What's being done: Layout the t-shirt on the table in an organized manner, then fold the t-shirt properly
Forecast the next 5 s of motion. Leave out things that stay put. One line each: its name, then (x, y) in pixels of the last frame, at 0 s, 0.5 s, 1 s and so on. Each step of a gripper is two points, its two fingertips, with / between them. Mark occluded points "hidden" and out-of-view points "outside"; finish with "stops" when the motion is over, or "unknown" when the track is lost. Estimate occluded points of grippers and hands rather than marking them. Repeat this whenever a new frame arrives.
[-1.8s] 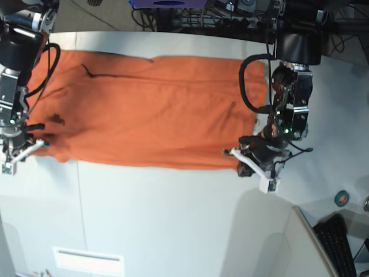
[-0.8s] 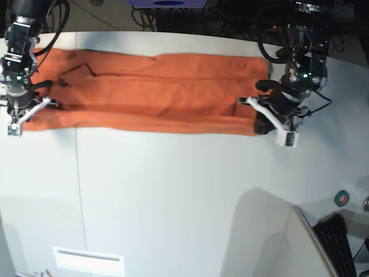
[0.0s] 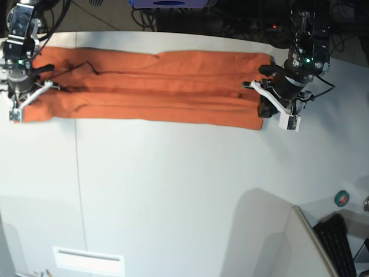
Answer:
orange t-shirt: (146, 87) (146, 86) (146, 86) (146, 86) (147, 87) (147, 88) (147, 88) (147, 88) (145, 89) (156, 96) (165, 99)
robot's left gripper: (262, 115)/(260, 114) (261, 108)/(260, 108) (274, 111)/(250, 107) (240, 117)/(240, 117) (243, 106)/(243, 106) (246, 119)/(246, 119) (289, 107)/(263, 118) (274, 99)/(251, 105) (252, 93)/(244, 95) (276, 104)/(275, 104) (257, 107)/(255, 107)
robot's right gripper: (27, 107)/(26, 107) (29, 105)/(28, 105) (34, 102)/(18, 100) (32, 122)/(32, 122) (28, 118)/(28, 118) (16, 132)/(16, 132) (16, 127)/(16, 127) (16, 127)/(16, 127) stops

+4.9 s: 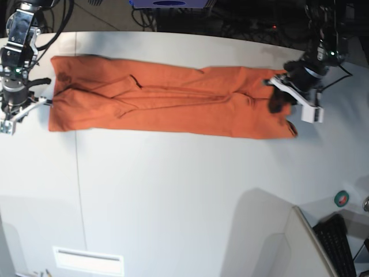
orange t-shirt: (169, 99) (151, 98) (139, 97) stops
robot's left gripper: (273, 110)/(272, 110) (208, 110)/(206, 109) (178, 112)/(176, 112) (176, 118)/(174, 117) (175, 119)/(173, 119) (164, 115)/(161, 115) (164, 115)/(162, 115) (161, 109)/(135, 102) (151, 109)/(135, 102) (206, 86)/(206, 86) (213, 85)/(213, 85)
robot's right gripper: (17, 124)/(17, 124) (17, 124)/(17, 124) (17, 124)/(17, 124) (17, 124)/(17, 124) (17, 125)/(17, 125) (17, 125)/(17, 125) (17, 125)/(17, 125) (17, 125)/(17, 125) (17, 125)/(17, 125) (92, 122)/(92, 122) (140, 110)/(140, 110)

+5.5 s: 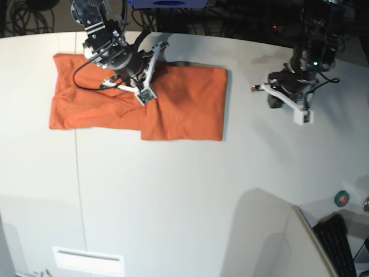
orange t-shirt: (138, 98) (137, 100) (137, 100) (137, 100) (137, 101) (137, 104) (130, 107) (137, 109) (146, 110) (152, 109) (152, 110)
robot's left gripper: (274, 104)/(274, 104) (300, 107)/(300, 107) (274, 114)/(274, 114) (252, 118)/(252, 118) (225, 112)/(225, 112) (216, 114)/(216, 114) (196, 124)/(196, 124) (190, 124)/(190, 124) stops
robot's right gripper: (148, 87)/(148, 87) (78, 123)/(72, 123) (51, 123)/(38, 112) (59, 106)/(47, 97) (72, 106)/(60, 99) (67, 110)/(66, 110) (75, 117)/(74, 117) (120, 123)/(118, 123) (163, 123)/(161, 124) (166, 118)/(165, 119) (170, 126)/(168, 127)

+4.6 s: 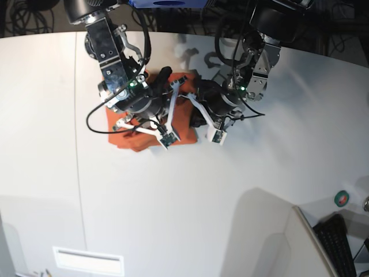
robot's left gripper: (191, 124)/(191, 124) (191, 124)/(191, 124) (193, 123)/(192, 123) (207, 117)/(207, 117) (295, 116)/(295, 116) (317, 111)/(317, 111) (275, 121)/(275, 121) (247, 132)/(233, 132) (222, 122)/(198, 121) (204, 116)/(180, 115) (190, 110)/(181, 110)
robot's right gripper: (166, 119)/(165, 120) (170, 124)/(168, 125) (175, 123)/(174, 124) (182, 119)/(168, 127) (201, 110)/(180, 125) (176, 135)/(175, 135) (188, 86)/(188, 87) (183, 110)/(183, 110) (138, 132)/(138, 132) (132, 131)/(132, 131) (114, 135)/(113, 136)

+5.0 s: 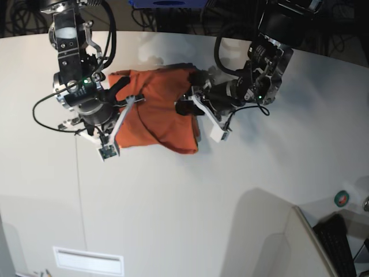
orange t-shirt: (155, 107) (160, 106) (148, 97) (131, 91) stops
robot's left gripper: (190, 110)/(181, 110) (190, 112)/(188, 111) (164, 127)/(163, 123) (136, 122)/(137, 118) (126, 118)/(127, 115) (126, 118)/(127, 115) (124, 130)/(134, 105) (169, 147)/(169, 146) (232, 27)/(231, 27) outside outside
robot's right gripper: (114, 135)/(113, 136) (75, 140)/(75, 140) (42, 119)/(41, 119) (28, 103)/(27, 103) (35, 100)/(35, 100) (35, 100)/(34, 100) (34, 100)/(34, 100) (16, 98)/(16, 98) (24, 20)/(24, 20) outside outside

